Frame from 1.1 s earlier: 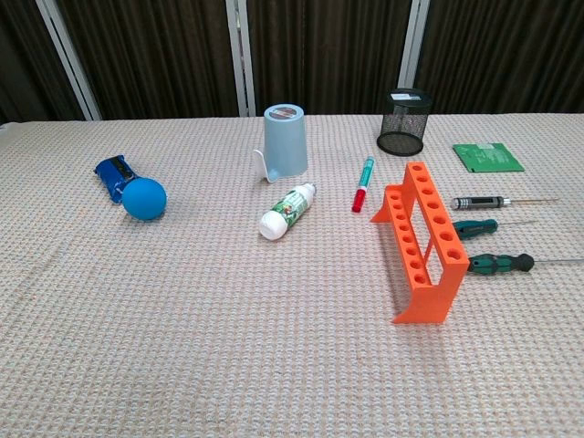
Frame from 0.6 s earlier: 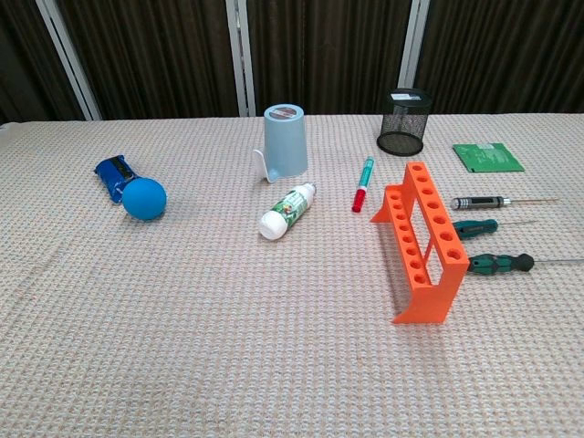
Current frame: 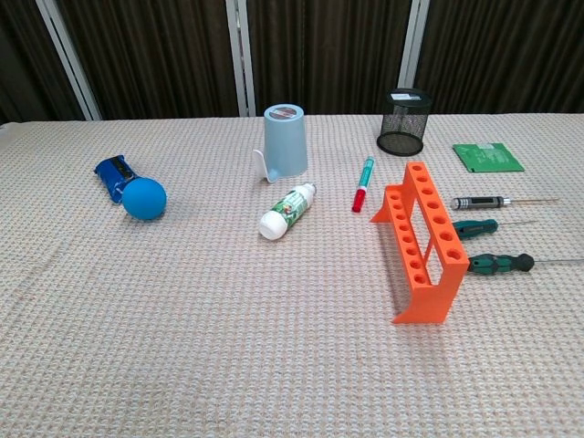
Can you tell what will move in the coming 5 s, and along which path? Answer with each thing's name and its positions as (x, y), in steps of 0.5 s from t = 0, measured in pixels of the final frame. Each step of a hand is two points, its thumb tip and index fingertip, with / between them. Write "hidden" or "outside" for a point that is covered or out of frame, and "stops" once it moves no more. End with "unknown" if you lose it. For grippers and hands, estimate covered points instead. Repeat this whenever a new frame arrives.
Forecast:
large green and black screwdriver: (513, 264) (513, 264) (513, 264) (513, 264) (514, 265) (516, 267) (516, 267) (516, 268) (516, 268) (517, 257) (521, 230)
robot hand: outside outside (562, 241)/(520, 201) (531, 261)/(494, 233) (525, 277)/(492, 251) (523, 282)/(492, 257) (520, 279)/(494, 255) (510, 284)/(487, 258) (504, 287)/(485, 262) (502, 269)/(489, 248) (508, 233)/(498, 211)

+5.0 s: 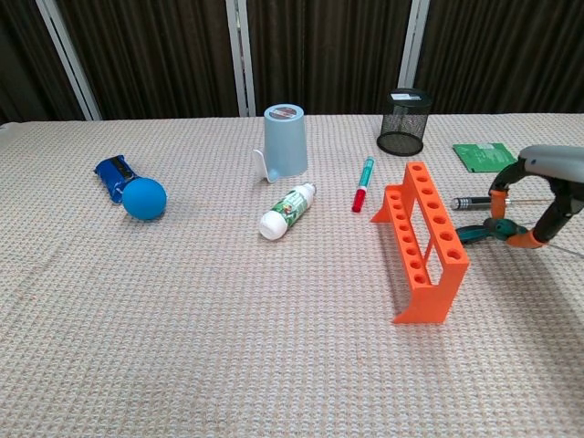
large green and black screwdriver: (522, 235) (506, 147) (486, 73) (449, 62) (445, 79) (436, 109) (427, 135) (424, 156) (428, 163) stops
robot hand: (508, 241)/(497, 219) (509, 126)/(511, 98) (499, 43)/(508, 12) (462, 27)/(470, 3) (453, 50)/(460, 30) (443, 86)/(448, 66) (429, 117)/(431, 93) (423, 140)/(422, 115) (428, 154)/(419, 128) (449, 142)/(432, 106) (521, 109)/(497, 67)

